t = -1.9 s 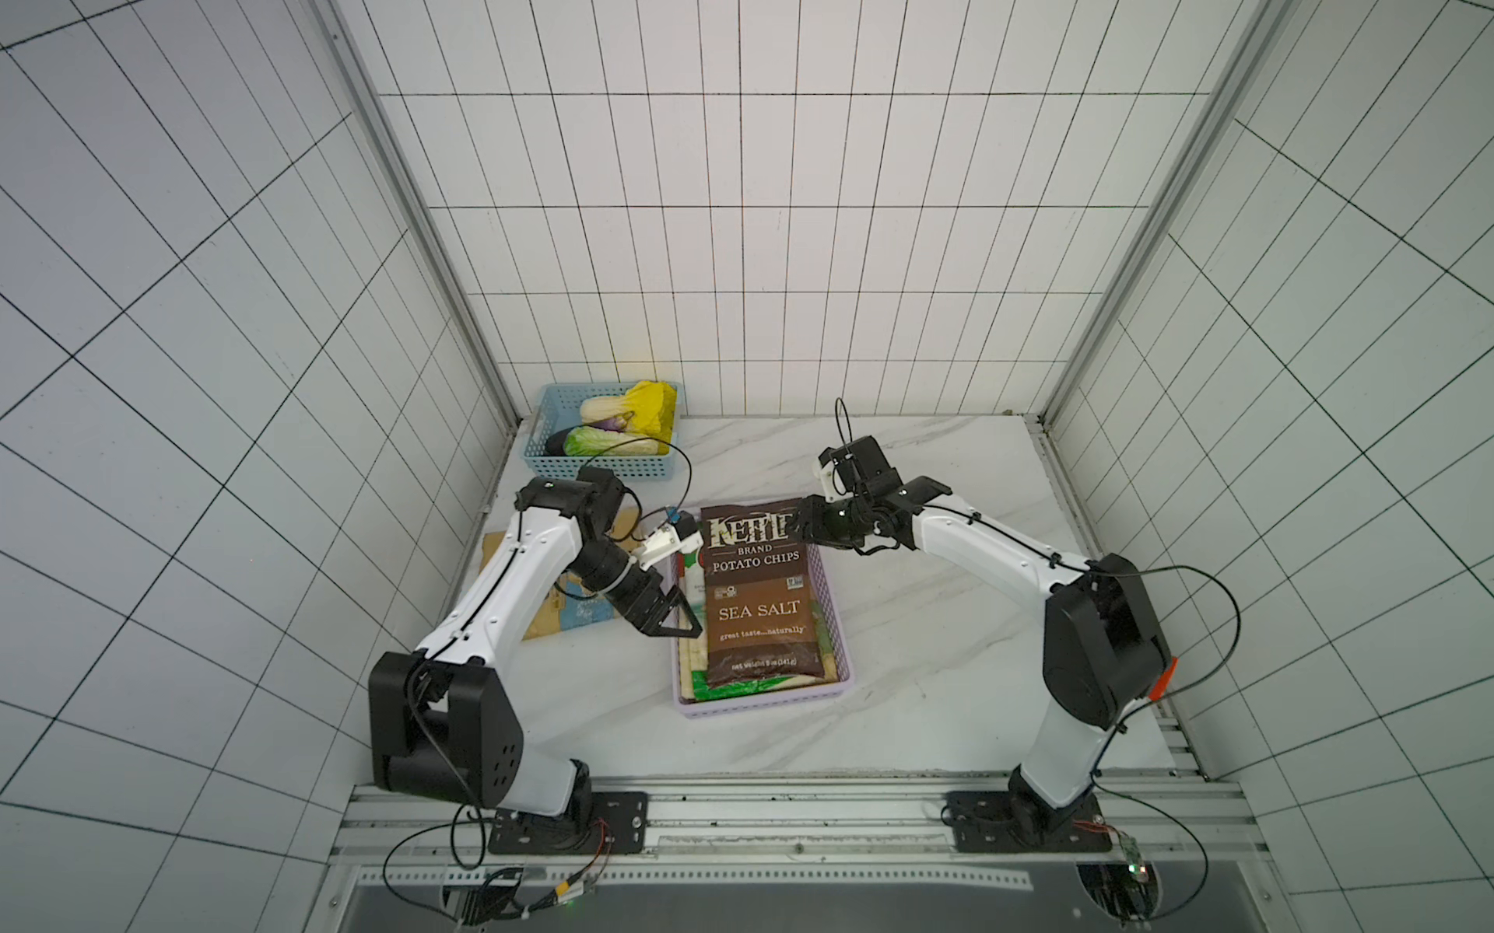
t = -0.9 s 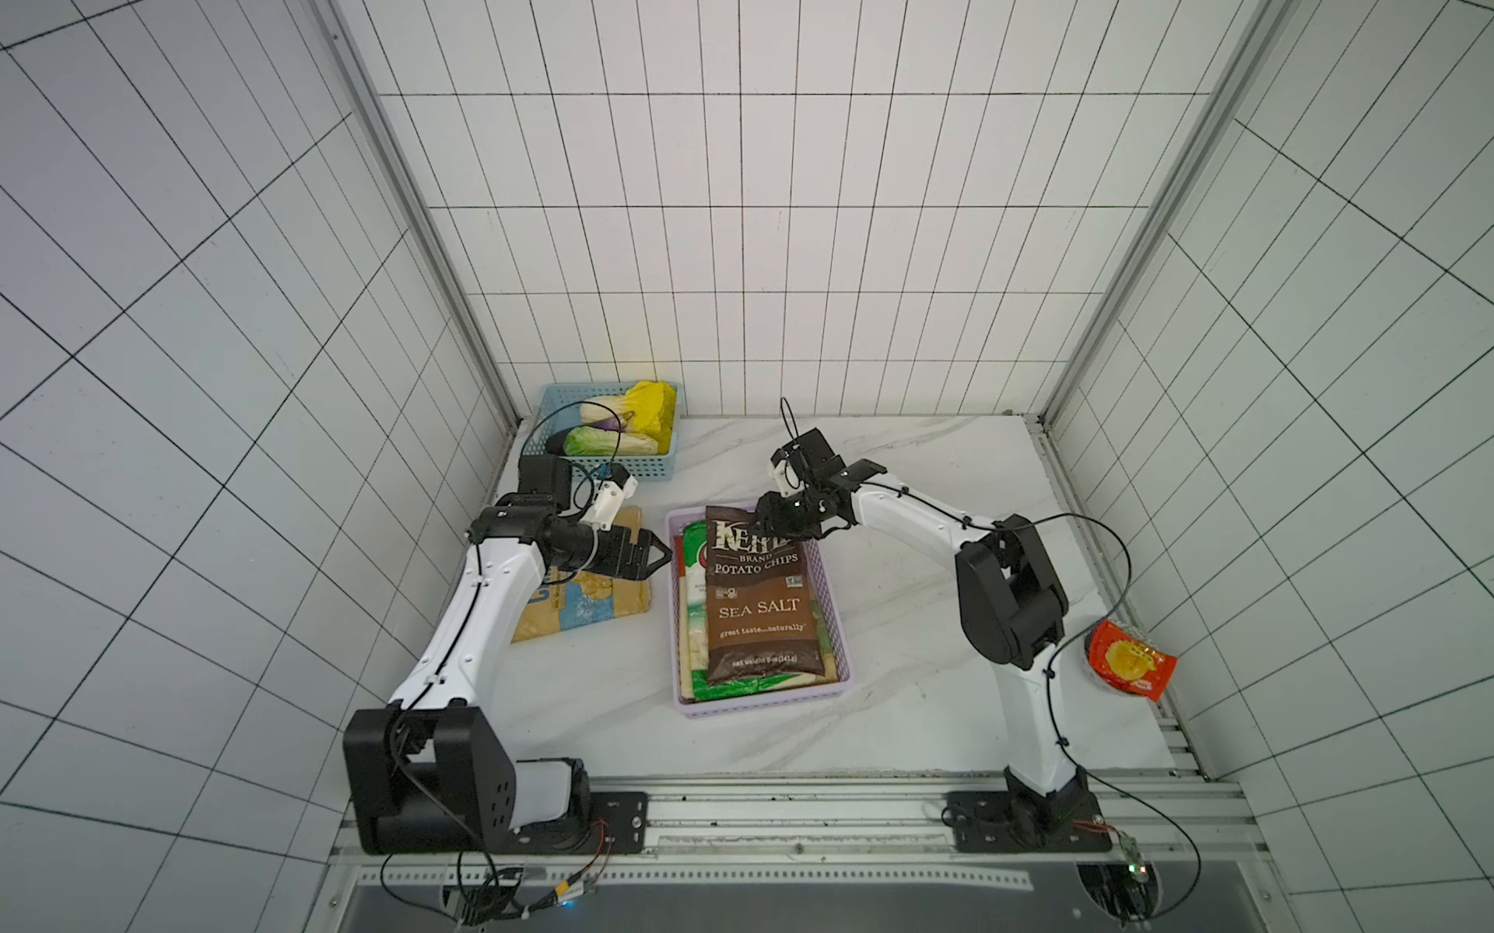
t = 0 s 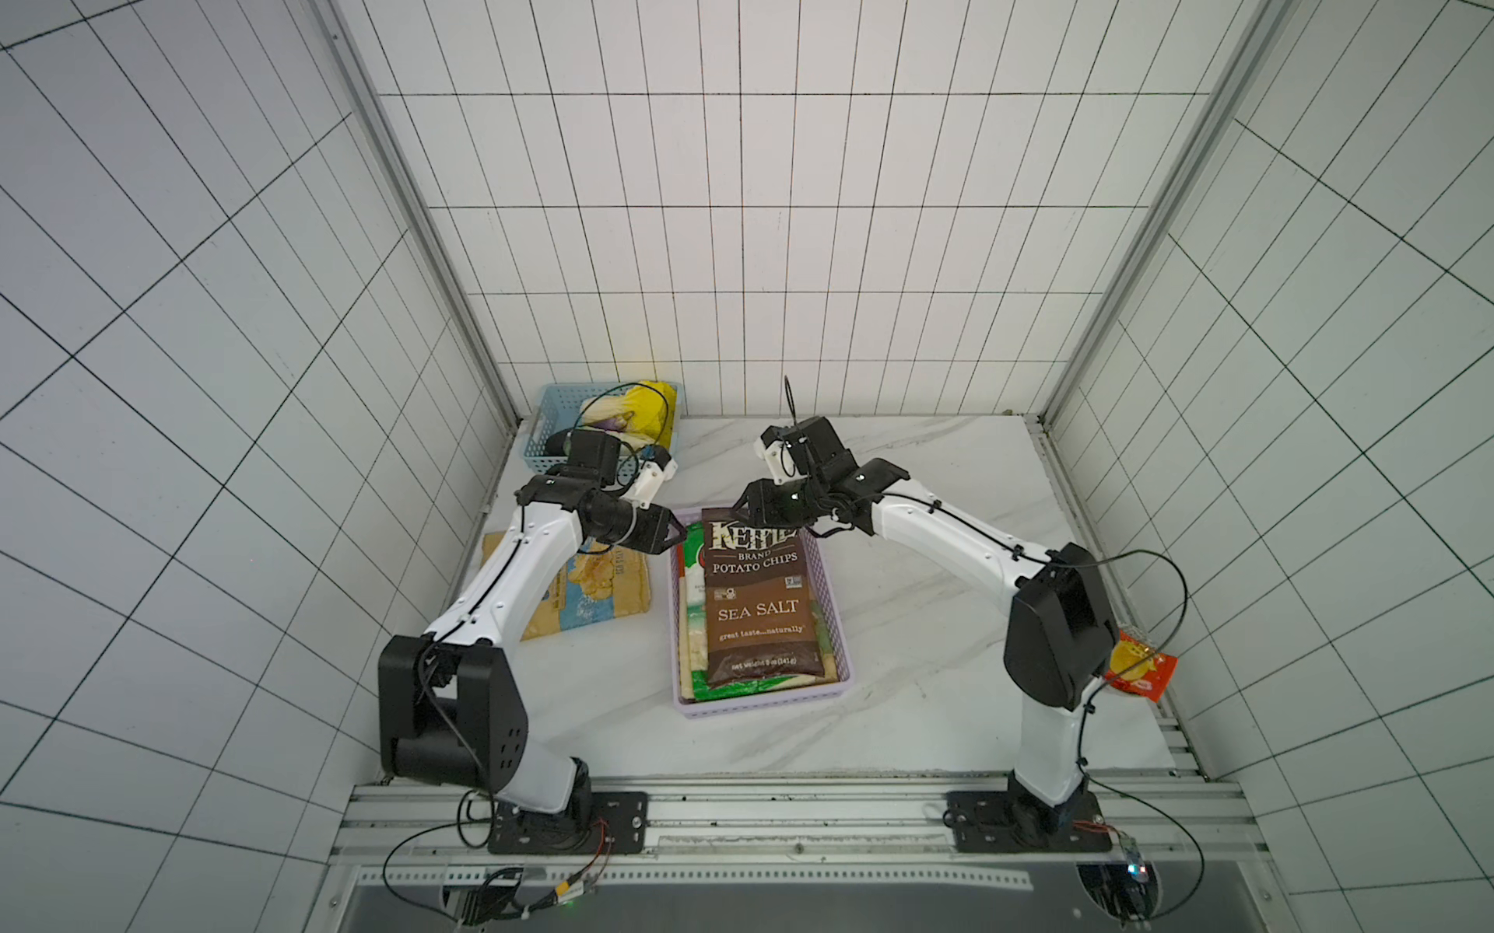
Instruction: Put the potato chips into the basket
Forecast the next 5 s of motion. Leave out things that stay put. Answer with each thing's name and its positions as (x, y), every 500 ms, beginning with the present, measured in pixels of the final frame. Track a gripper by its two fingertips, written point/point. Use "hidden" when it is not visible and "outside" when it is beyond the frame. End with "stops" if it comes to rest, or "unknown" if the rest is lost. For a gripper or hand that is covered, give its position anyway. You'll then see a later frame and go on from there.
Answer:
yellow and blue chips bag: (570, 574) (570, 574) (570, 574) (570, 574) (570, 574) (567, 572) (556, 562) (563, 559) (610, 545) (667, 549) (721, 574)
robot's left gripper: (667, 532)/(682, 536) (716, 520)/(727, 524) (707, 530)/(719, 534) (602, 474)/(654, 486) (513, 581)/(561, 585) (566, 603)/(599, 625) (568, 591)/(587, 608) (577, 595)/(578, 596) (609, 542)/(611, 543) (685, 544)/(687, 545) (754, 537)/(794, 553)
robot's right gripper: (734, 513)/(753, 514) (772, 534)/(790, 537) (766, 532)/(784, 536) (780, 493)/(801, 495) (806, 533)/(831, 533) (799, 545)/(823, 545) (798, 544)/(822, 544) (794, 544)/(817, 544) (785, 549)/(808, 549) (822, 531)/(847, 531) (833, 554)/(860, 557)

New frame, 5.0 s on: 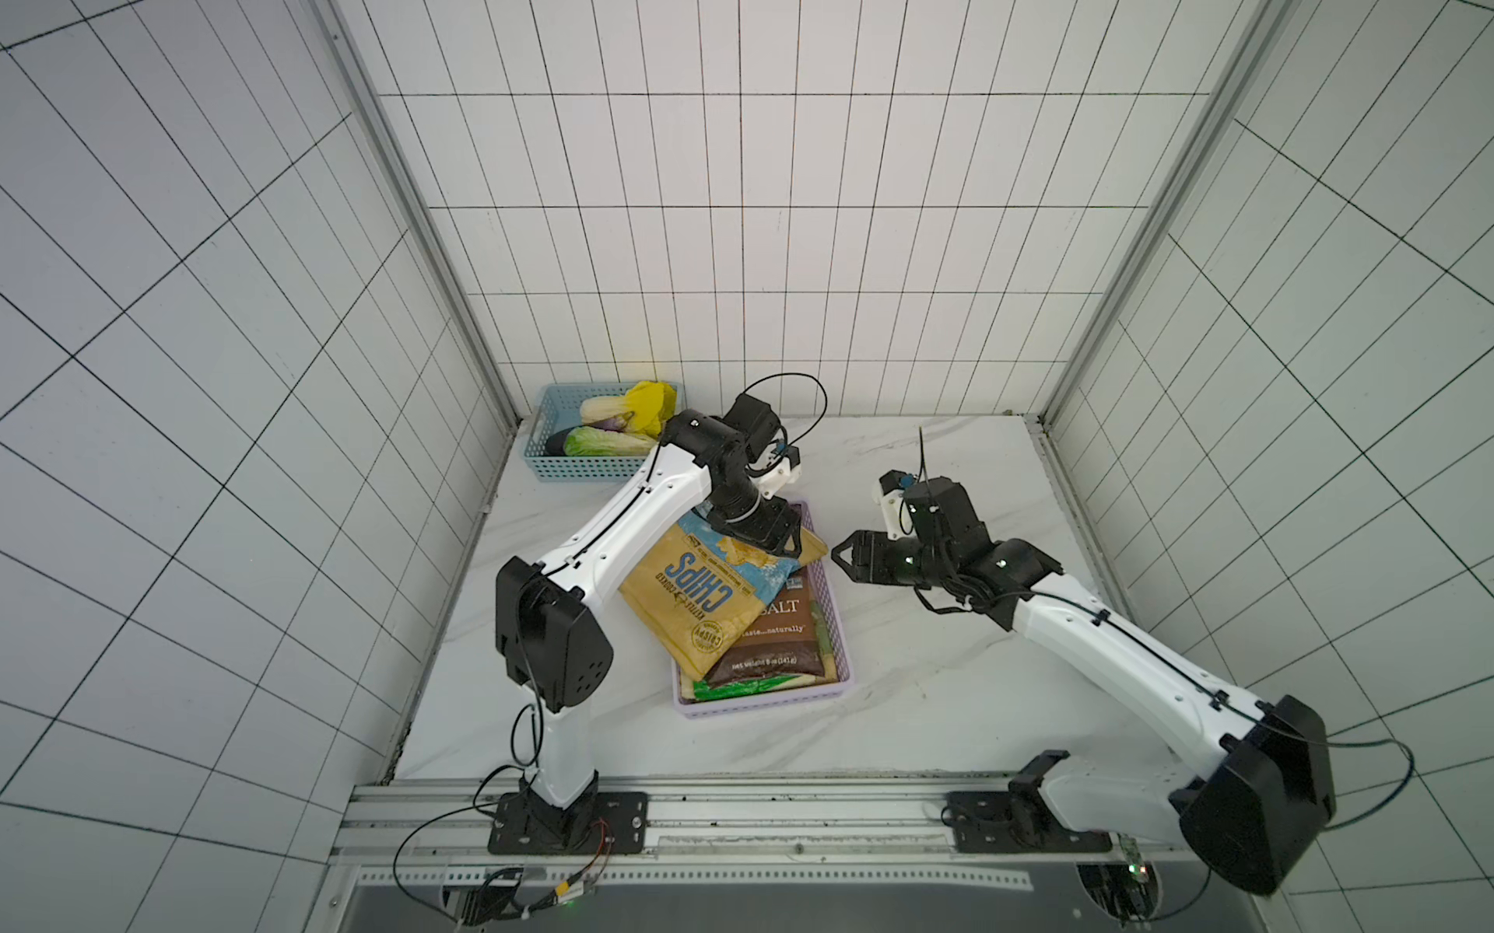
yellow and blue chips bag: (721, 574) (714, 571) (715, 572) (717, 574) (727, 580) (740, 587) stops
robot's left gripper: (754, 537)/(794, 553) (621, 505)/(667, 509) (612, 564)/(639, 569) (626, 571)/(637, 573) (645, 593)/(650, 594) (684, 636)/(694, 641) (670, 622)/(699, 641) (623, 571)/(663, 584) (620, 569)/(662, 580) (620, 580)/(661, 590) (638, 604)/(669, 616)
robot's right gripper: (833, 554)/(860, 557) (787, 580)/(812, 585) (771, 579)/(795, 587) (773, 573)/(798, 580) (768, 580)/(792, 587) (777, 557)/(796, 560) (779, 557)/(800, 560) (782, 568)/(803, 570) (792, 583)/(798, 583) stops

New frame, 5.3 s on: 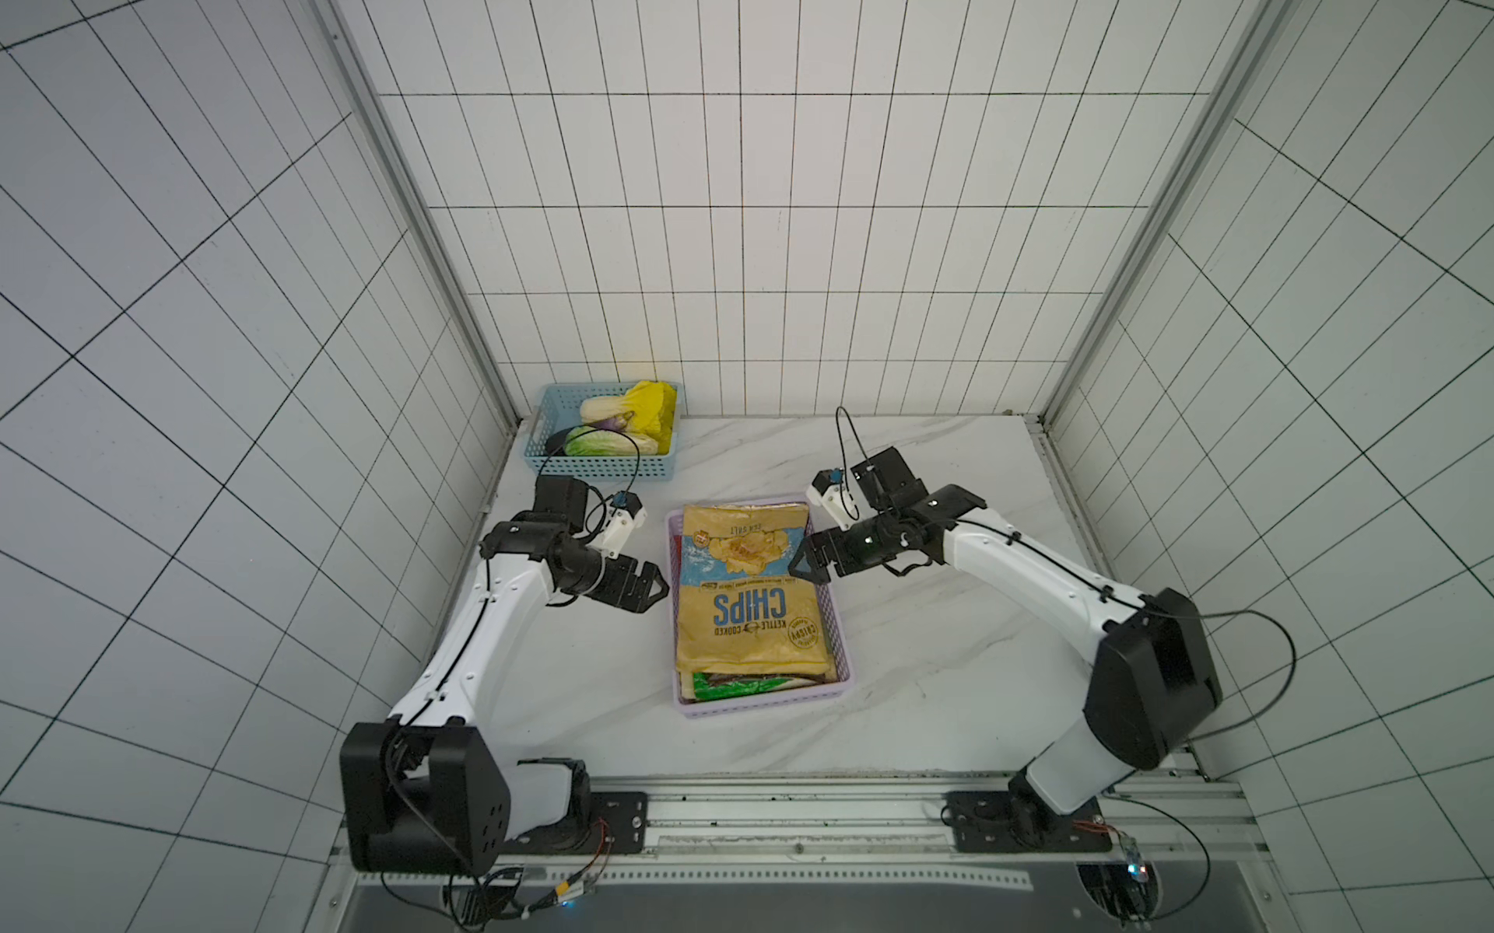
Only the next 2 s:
robot's left gripper: (613, 576)/(662, 591) (597, 532)/(651, 537) (583, 548)/(636, 546) (572, 529)/(626, 522) (571, 530)/(625, 523)
robot's right gripper: (791, 569)/(832, 558) (891, 531)/(951, 524) (971, 554)/(1033, 559) (974, 550)/(1030, 558) (974, 540)/(1030, 549)

